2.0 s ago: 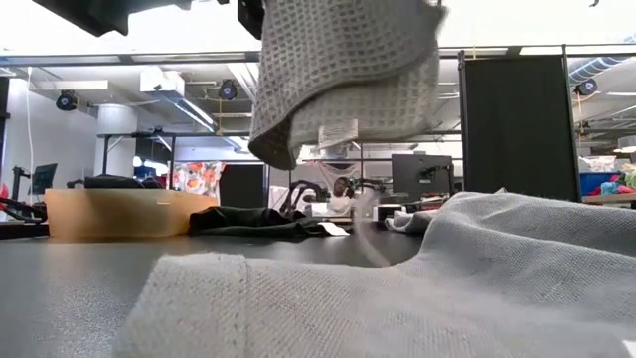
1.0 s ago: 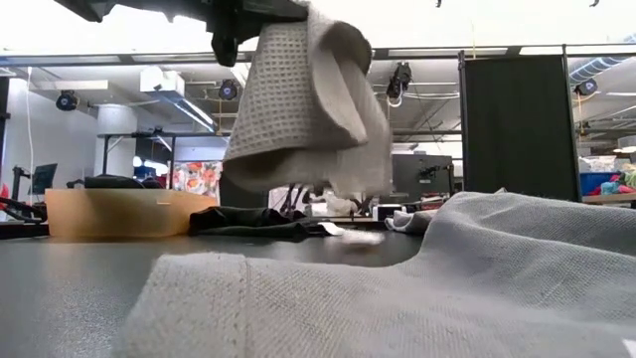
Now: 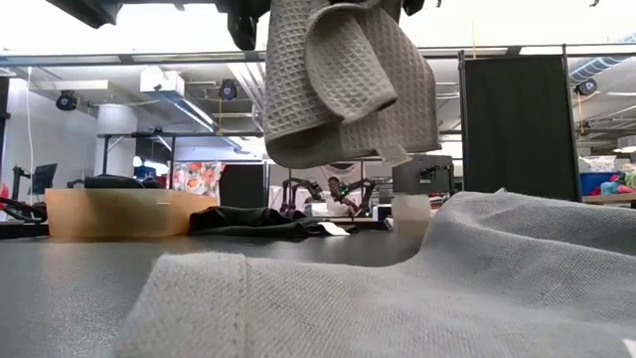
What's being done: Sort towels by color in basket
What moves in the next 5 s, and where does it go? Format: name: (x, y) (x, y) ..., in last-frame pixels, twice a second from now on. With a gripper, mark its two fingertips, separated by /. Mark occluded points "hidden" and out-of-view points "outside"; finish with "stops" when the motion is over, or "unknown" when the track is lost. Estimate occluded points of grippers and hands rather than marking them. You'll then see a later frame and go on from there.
gray waffle-weave towel: (348, 78) (378, 72) (452, 43) hidden hidden hidden hidden hidden hidden hidden hidden
left gripper: (322, 0)/(322, 2) (310, 14)/(306, 18) (292, 17)/(290, 23) (286, 19)/(285, 25) (285, 22)/(284, 28) (285, 23)/(284, 29) stops
right gripper: (341, 8)/(343, 12) (356, 3)/(358, 6) outside outside outside outside outside outside outside outside outside

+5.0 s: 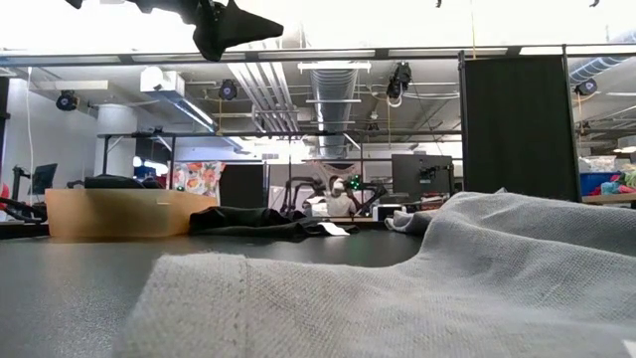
smooth gray towel: (455, 216) (455, 216) (455, 216) (455, 216) (455, 216) (455, 216) (455, 216) (455, 216) (455, 216) (449, 206) (409, 144)
left gripper: (283, 27)/(282, 34) (283, 27)/(282, 34) (283, 27)/(282, 34) (270, 34)/(271, 65) (327, 64)/(322, 82) (396, 134)/(392, 141) (428, 181)/(419, 154) (430, 213)/(418, 168) (431, 225)/(425, 184) (430, 192)/(427, 168) (429, 136)/(426, 133)
right gripper: outside outside (582, 92)/(588, 93) (500, 103)/(507, 106) (485, 95)/(491, 98) (486, 66)/(492, 69) (495, 70)/(501, 74) (500, 82)/(506, 86) (500, 83)/(506, 87) (495, 75)/(501, 79) (488, 51)/(493, 55)

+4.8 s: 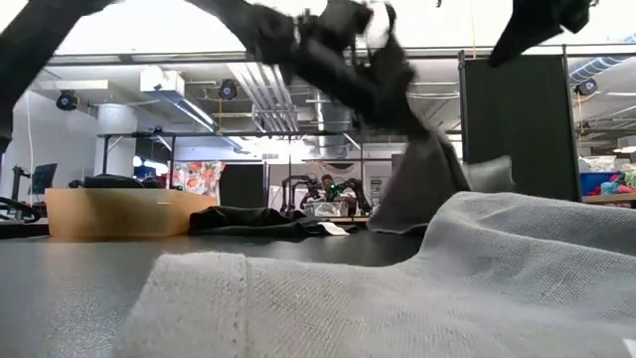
smooth gray towel: (439, 192) (363, 72) (355, 62) (347, 53) (342, 38) (341, 34) (336, 56) (327, 70) (325, 82) (318, 89) (299, 81)
right gripper: (489, 64)/(494, 67) (486, 31)/(492, 37) outside outside outside (369, 11)/(372, 15) (368, 9)/(371, 13) outside outside outside (374, 15)/(376, 20)

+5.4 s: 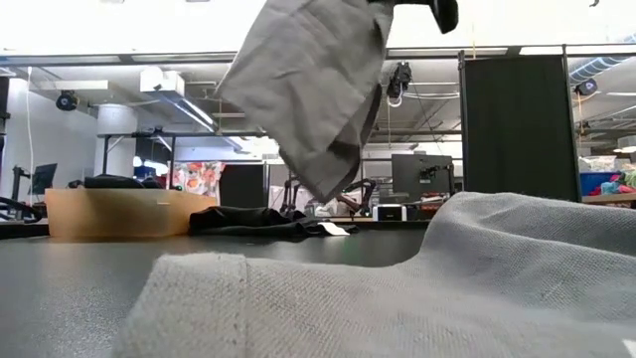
smooth gray towel: (312, 86) (358, 107) (404, 129) (408, 127) (409, 127) (418, 113) (400, 85) (342, 58) (333, 66) (346, 68) (304, 66)
right gripper: (366, 0)/(368, 3) outside outside outside outside outside outside outside (377, 16)/(380, 20) (376, 8)/(379, 12) outside

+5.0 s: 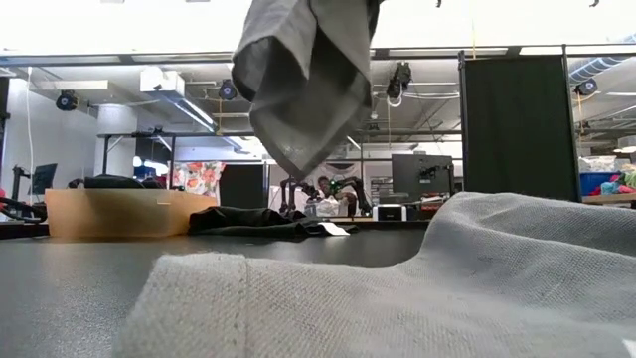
smooth gray towel: (304, 66) (305, 72) (306, 79) (306, 82) (308, 83) (308, 84) (304, 85) (315, 90) (315, 80) (325, 70) (339, 61)

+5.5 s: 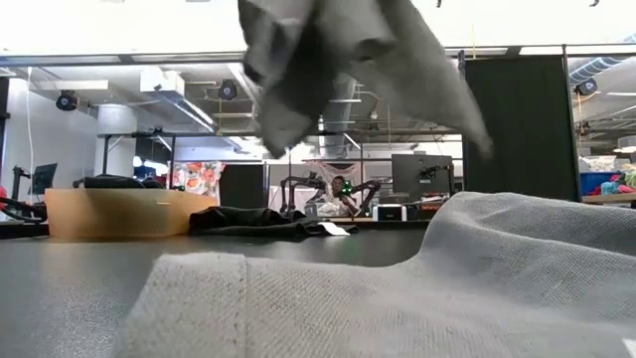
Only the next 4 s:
smooth gray towel: (353, 52) (328, 54) (425, 35) hidden hidden (596, 35) hidden hidden hidden

